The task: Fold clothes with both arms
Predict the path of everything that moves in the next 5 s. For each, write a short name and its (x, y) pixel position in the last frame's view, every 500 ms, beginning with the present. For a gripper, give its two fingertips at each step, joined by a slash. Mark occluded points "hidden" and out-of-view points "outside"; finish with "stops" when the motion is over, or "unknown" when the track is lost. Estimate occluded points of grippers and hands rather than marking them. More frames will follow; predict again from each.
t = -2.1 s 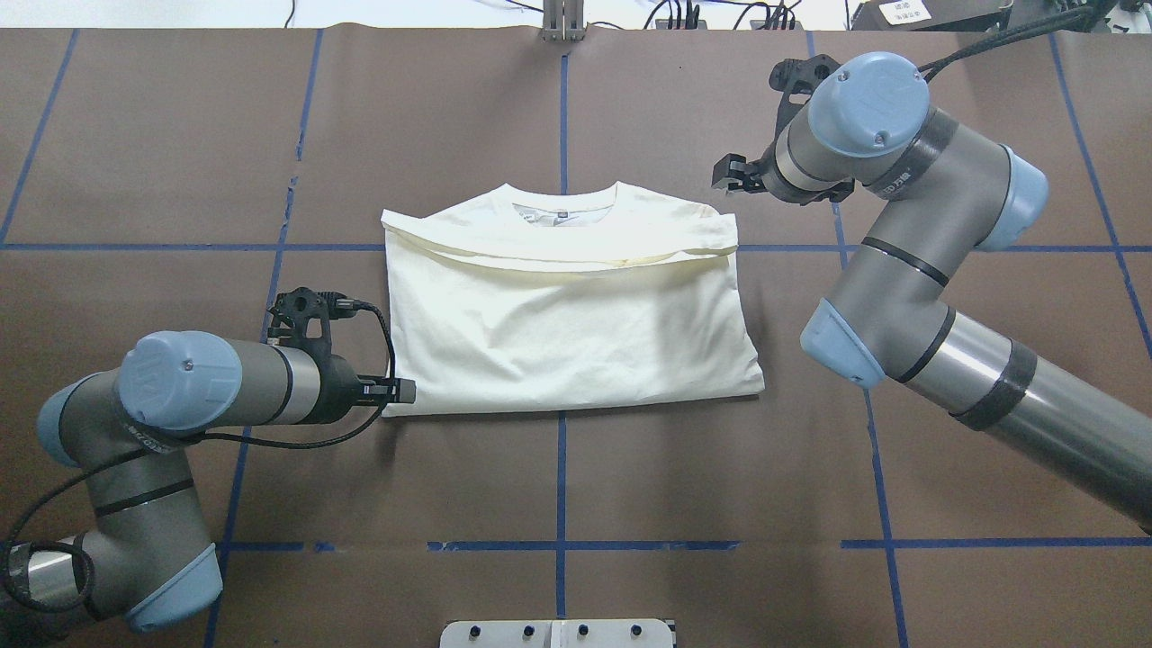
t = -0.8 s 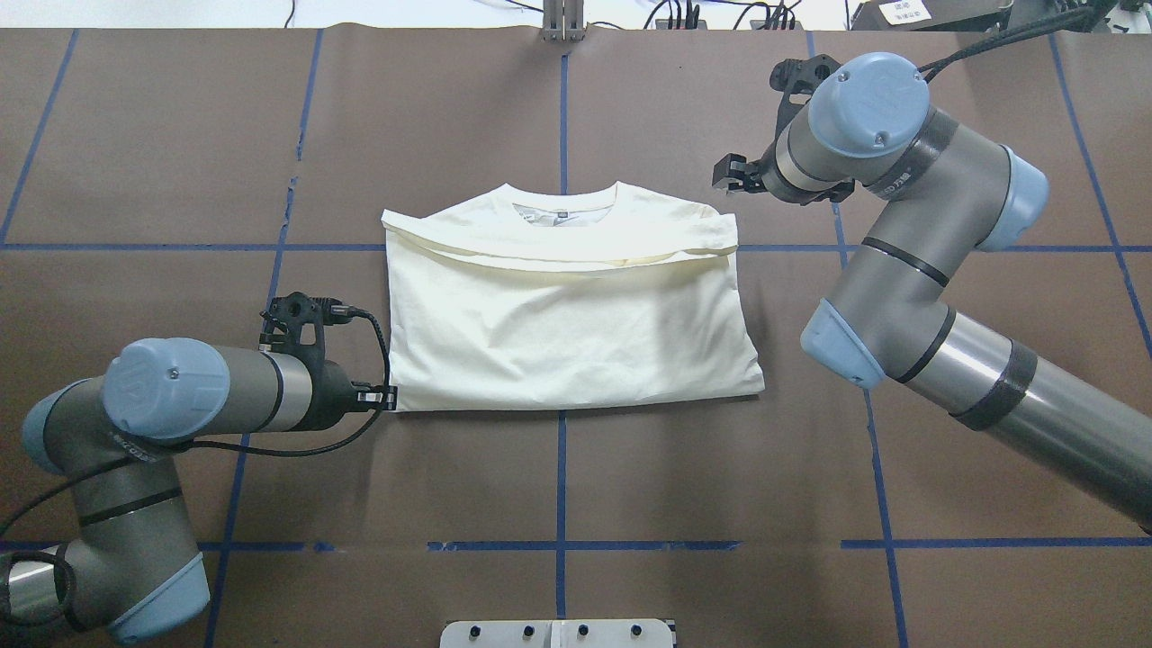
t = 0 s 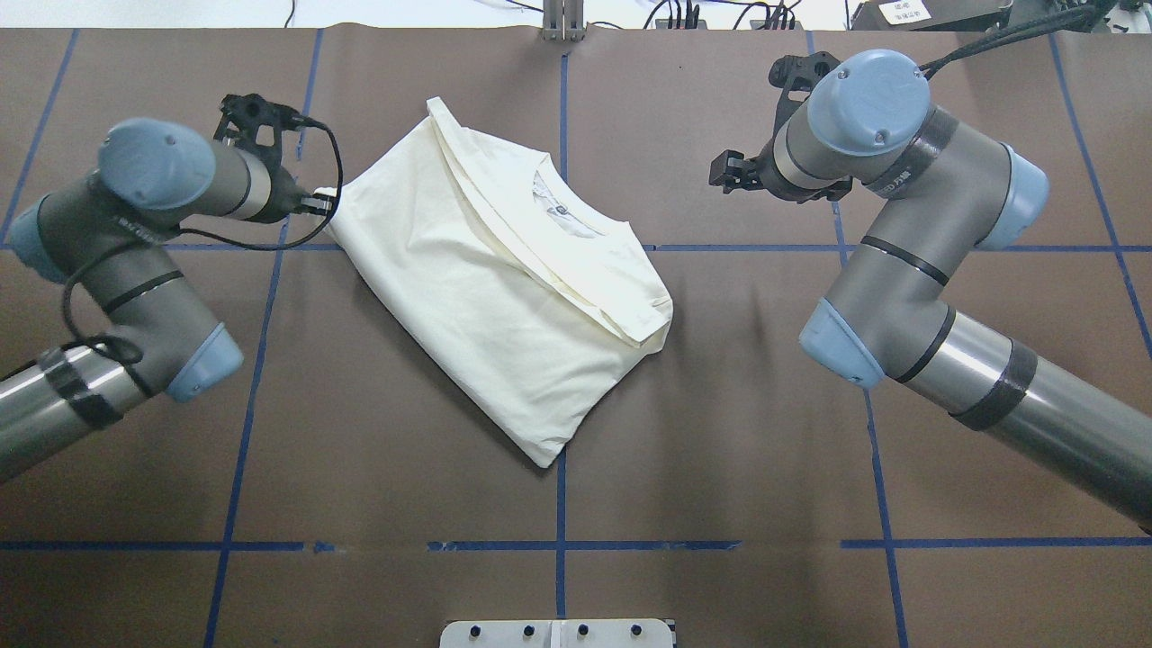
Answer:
cream T-shirt: (500, 279) (481, 242) (473, 234) (473, 234) (473, 234) (473, 234) (473, 234) (473, 234) (492, 245) (523, 270) (556, 299)
robot's left gripper: (318, 201)/(319, 201) (357, 107)/(357, 107) (307, 81)/(338, 89) (268, 89)/(327, 104) stops
robot's right gripper: (729, 189)/(796, 197) (725, 184)/(793, 193) (689, 203)/(757, 215) (613, 230)/(669, 247) (591, 262)/(630, 275) (588, 277)/(624, 288) (585, 286)/(618, 296) (598, 293)/(601, 294) (612, 296)/(612, 296) (663, 364)/(663, 364) (656, 392)/(674, 395)

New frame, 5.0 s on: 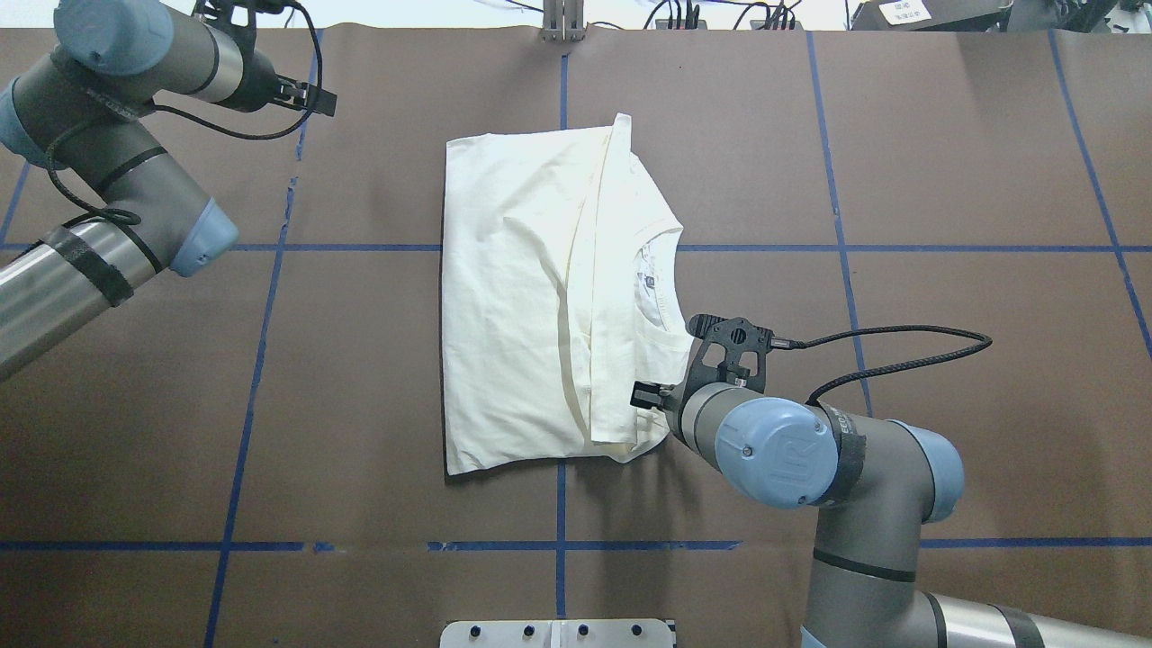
robot's right gripper: (657, 392)/(674, 395) (616, 400)/(678, 387) (591, 418)/(657, 387) (585, 450)/(647, 415) (598, 440)/(627, 424) (604, 432)/(617, 424) (582, 434)/(614, 417) (576, 436)/(609, 418) (583, 436)/(605, 421) (588, 433)/(598, 426) (592, 423)/(592, 422)

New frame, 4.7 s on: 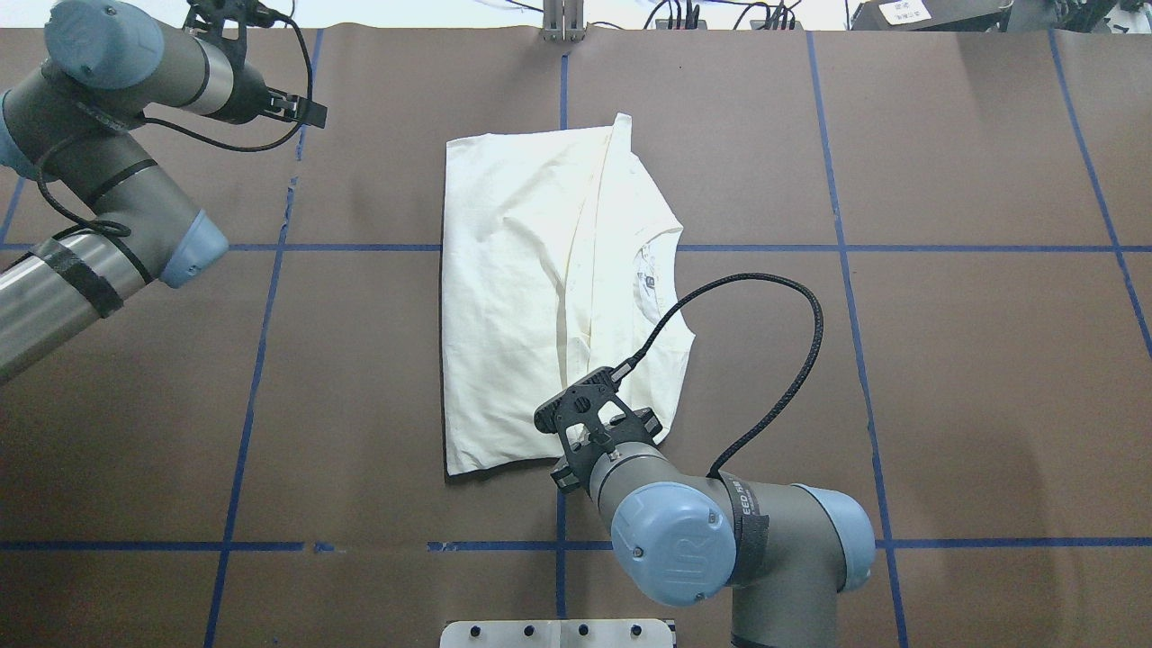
robot's right gripper: (590, 429)/(591, 428) (605, 419)/(606, 419) (675, 431)/(676, 431) (679, 436)/(693, 435) (630, 402)/(690, 404) (605, 340)/(652, 343) (595, 298)/(634, 300) (604, 285)/(636, 287) (614, 284)/(620, 284) (629, 283)/(630, 284) (672, 289)/(673, 289)

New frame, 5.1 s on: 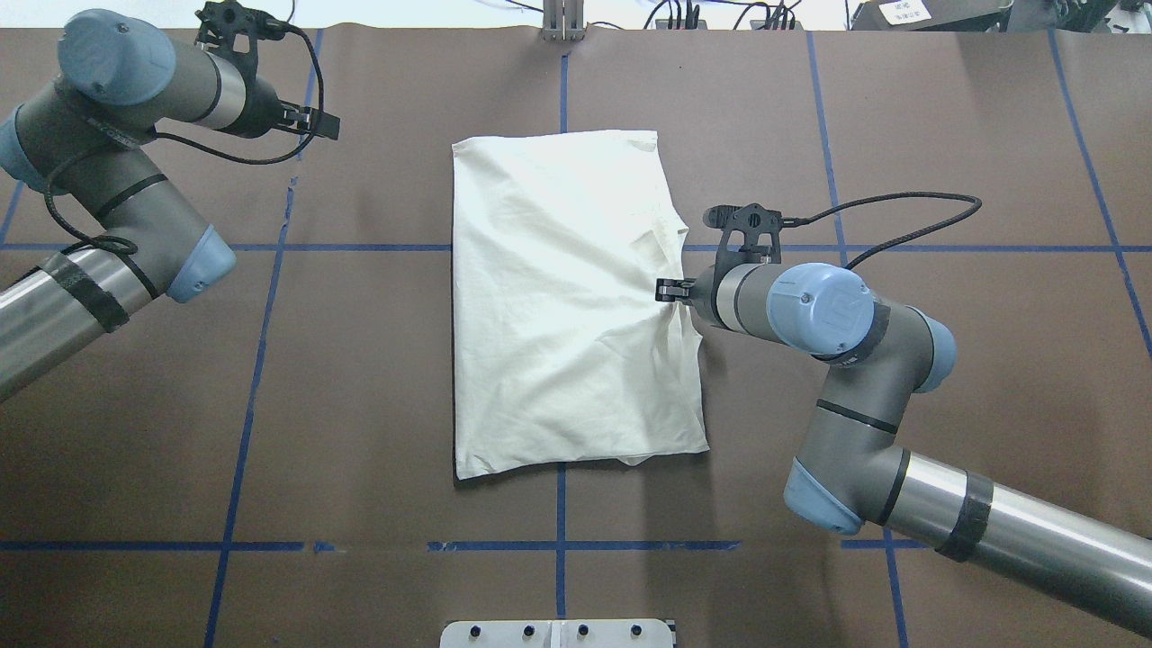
robot's left gripper: (278, 121)/(336, 133) (290, 127)/(348, 135) (361, 231)/(417, 224) (435, 370)/(486, 347) (460, 424)/(496, 403) (453, 438)/(490, 418) (457, 460)/(495, 441) (469, 460)/(495, 447) (481, 455)/(483, 454) stops
robot's right gripper: (672, 289)/(679, 290) (642, 287)/(687, 290) (663, 293)/(719, 313) (708, 309)/(759, 337) (710, 309)/(761, 339) (710, 309)/(760, 339) (709, 310)/(760, 339) (709, 307)/(760, 337) (704, 313)/(755, 342) (675, 322)/(721, 353) (645, 358)/(689, 394)

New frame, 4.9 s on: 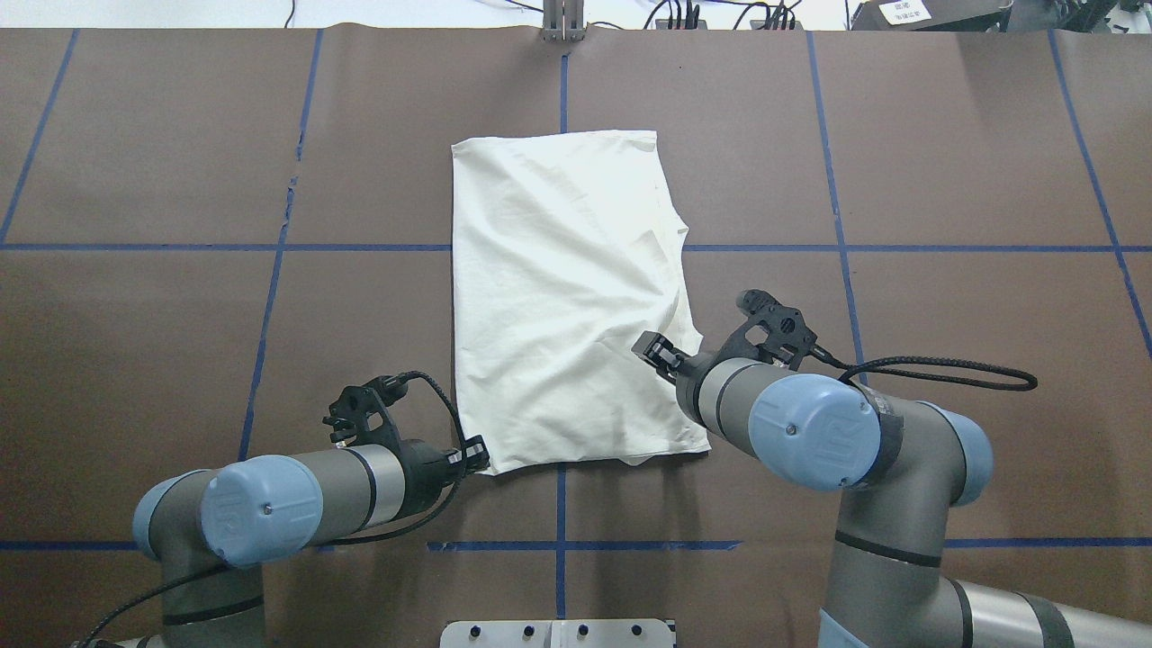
cream T-shirt: (571, 302) (571, 302) (571, 302) (571, 302) (571, 302) (571, 302) (571, 302) (571, 302) (572, 314) (581, 362) (589, 410)
robot's left gripper: (483, 459)/(485, 458) (480, 454)/(482, 454) (479, 450)/(481, 449) (480, 449)/(482, 448) (481, 449)/(482, 448) (482, 449)/(483, 448) (482, 449)/(484, 448) (483, 449)/(485, 448) (484, 448)/(486, 448) (485, 459)/(487, 458) (467, 531)/(469, 530)
robot's right gripper: (649, 343)/(693, 376) (643, 405)/(684, 442) (645, 445)/(688, 484) (641, 434)/(683, 472) (636, 422)/(677, 459) (639, 417)/(677, 452) (648, 419)/(672, 443) (648, 421)/(666, 439) (651, 425)/(652, 426) (649, 416)/(650, 417) (674, 487)/(675, 488)

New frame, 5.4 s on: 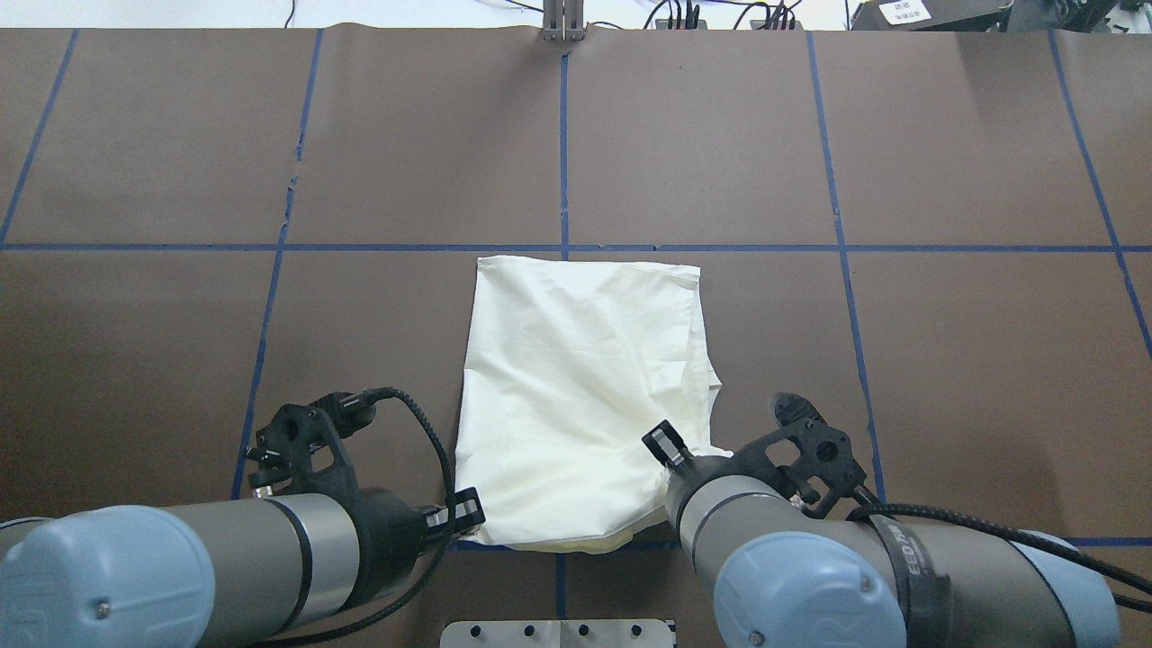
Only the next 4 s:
cream T-shirt: (585, 403) (583, 372) (587, 362) (590, 355) (586, 338) (584, 331) stops
robot's left gripper: (468, 518)/(470, 517) (489, 412)/(491, 411) (491, 337)/(493, 336) (493, 299)/(495, 299) (489, 283)/(491, 283) (491, 279)/(493, 278) (481, 277)/(503, 272) (421, 256)/(485, 252) (411, 254)/(477, 250)
robot's right gripper: (679, 477)/(680, 478) (666, 395)/(668, 397) (660, 346)/(661, 347) (669, 327)/(670, 328) (661, 299)/(662, 300) (658, 285)/(659, 286) (648, 268)/(669, 288) (620, 254)/(676, 291) (592, 324)/(656, 342)

